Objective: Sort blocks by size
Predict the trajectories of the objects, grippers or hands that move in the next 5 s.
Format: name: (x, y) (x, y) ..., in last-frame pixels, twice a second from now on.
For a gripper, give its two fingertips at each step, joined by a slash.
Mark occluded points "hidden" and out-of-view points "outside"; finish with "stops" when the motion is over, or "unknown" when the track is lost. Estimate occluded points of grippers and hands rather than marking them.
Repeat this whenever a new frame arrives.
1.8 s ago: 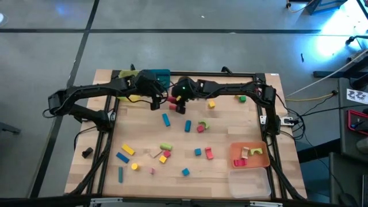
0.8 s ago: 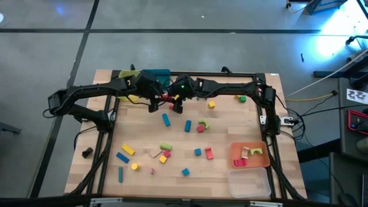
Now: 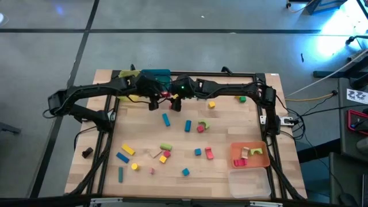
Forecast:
dark red cylinder block: (164, 94) hidden hidden (135, 92) hidden hidden hidden hidden hidden hidden hidden
light red rectangular block: (174, 108) (174, 108) (174, 108) (174, 108) (171, 106) (163, 102) (162, 102) (161, 102) hidden hidden hidden
robot's left gripper: (163, 91)/(163, 95) (131, 80)/(134, 84) (127, 80)/(133, 84) (138, 84)/(143, 89) (153, 94)/(155, 101) (161, 93)/(162, 101) (158, 96)/(158, 103) (157, 99)/(158, 103) (151, 93)/(152, 97) (131, 80)/(133, 84) (126, 78)/(131, 82)
robot's right gripper: (167, 98)/(169, 90) (175, 103)/(176, 95) (175, 107)/(177, 100) (176, 111)/(177, 104) (173, 107)/(174, 103) (163, 103)/(163, 99) (161, 101)/(161, 97) (160, 104)/(160, 99) (162, 101)/(164, 94) (176, 108)/(176, 100) (191, 113)/(188, 106)

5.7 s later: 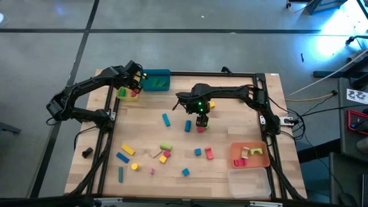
light green arch block: (204, 124) hidden hidden hidden hidden hidden hidden hidden (238, 154) stops
robot's left gripper: (126, 79)/(132, 82) (126, 78)/(132, 82) (126, 78)/(132, 82) (128, 76)/(134, 79) (130, 74)/(136, 78) (130, 74)/(136, 78) (130, 74)/(136, 78) (130, 74)/(136, 78) (141, 76)/(146, 80) (149, 82)/(153, 88) (150, 84)/(153, 89)
robot's right gripper: (204, 122)/(205, 115) (203, 123)/(205, 116) (206, 121)/(206, 119) (217, 118)/(218, 116) (229, 131)/(231, 129) (248, 154)/(250, 152) (249, 160)/(252, 156) (244, 155)/(247, 149) (226, 124)/(228, 117) (211, 106)/(211, 100) (211, 107)/(210, 102)

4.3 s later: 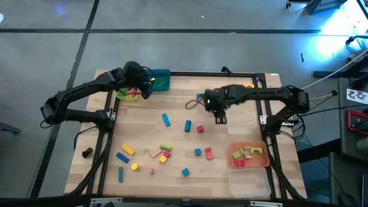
robot's left gripper: (148, 81)/(152, 86) (150, 83)/(153, 89) (150, 84)/(153, 89) (150, 84)/(153, 89) (154, 83)/(158, 89) (164, 93)/(166, 99) (170, 106)/(172, 112) (171, 113)/(172, 120) (152, 132)/(153, 139) (149, 153)/(149, 160) (145, 164)/(151, 167)
robot's right gripper: (215, 113)/(215, 107) (211, 107)/(210, 101) (213, 107)/(211, 101) (214, 108)/(213, 104) (219, 122)/(218, 118) (229, 155)/(229, 149) (243, 184)/(244, 177) (242, 189)/(244, 179) (223, 165)/(224, 156) (209, 147)/(208, 139) (205, 142)/(204, 134)

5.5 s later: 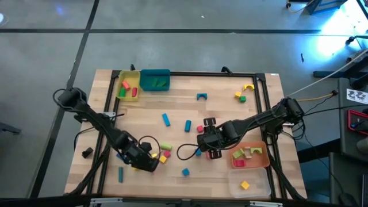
pink rectangular block: (152, 171) (152, 171) hidden hidden hidden (157, 101) hidden hidden hidden hidden hidden
robot's left gripper: (147, 169)/(153, 171) (148, 168)/(155, 170) (148, 170)/(155, 171) (150, 172)/(154, 172) (159, 168)/(160, 168) (161, 117)/(162, 117) (140, 79)/(142, 79) (149, 78)/(150, 79) (149, 80)/(152, 83) (152, 77)/(157, 80) (162, 83)/(165, 86)
robot's right gripper: (205, 142)/(204, 134) (205, 142)/(204, 134) (205, 142)/(204, 134) (205, 142)/(204, 134) (208, 138)/(206, 131) (201, 114)/(200, 106) (186, 82)/(188, 75) (183, 87)/(185, 81) (193, 97)/(194, 90) (198, 95)/(199, 89) (201, 94)/(202, 88)

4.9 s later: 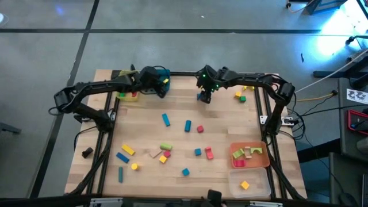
blue arch block: (202, 96) (202, 96) (203, 95) (203, 95) hidden hidden hidden hidden hidden (244, 155) (244, 155)
robot's left gripper: (161, 82)/(165, 85) (165, 88)/(168, 91) (168, 93)/(171, 97) (170, 93)/(172, 97) (171, 91)/(174, 96) (171, 91)/(174, 96) (173, 101)/(174, 106) (174, 114)/(172, 119) (168, 118)/(165, 122) stops
robot's right gripper: (201, 94)/(202, 88) (200, 95)/(202, 89) (201, 99)/(202, 94) (207, 100)/(208, 98) (220, 125)/(220, 123) (240, 146)/(240, 144) (247, 150)/(246, 146) (245, 148)/(244, 142) (244, 147)/(243, 140) (242, 144)/(241, 138) (237, 140)/(236, 134)

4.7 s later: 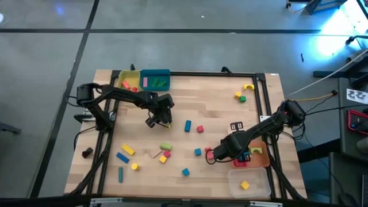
blue rectangular block: hidden hidden (170, 112) hidden (162, 76) (162, 75) hidden (162, 77) stops
robot's left gripper: (168, 116)/(164, 120) (168, 116)/(164, 120) (169, 115)/(168, 117) (168, 84)/(168, 87) (156, 72)/(158, 75) (154, 74)/(158, 79) (161, 82)/(165, 87) (149, 95)/(153, 100) (153, 96)/(156, 101) (157, 93)/(159, 99) (159, 92)/(161, 97)
robot's right gripper: (242, 144)/(241, 138) (232, 135)/(231, 129) (213, 124)/(211, 118) (198, 124)/(195, 118) (190, 125)/(187, 120) (190, 128)/(186, 124) (189, 126)/(186, 123) (180, 113)/(177, 109) (164, 96)/(163, 91) stops

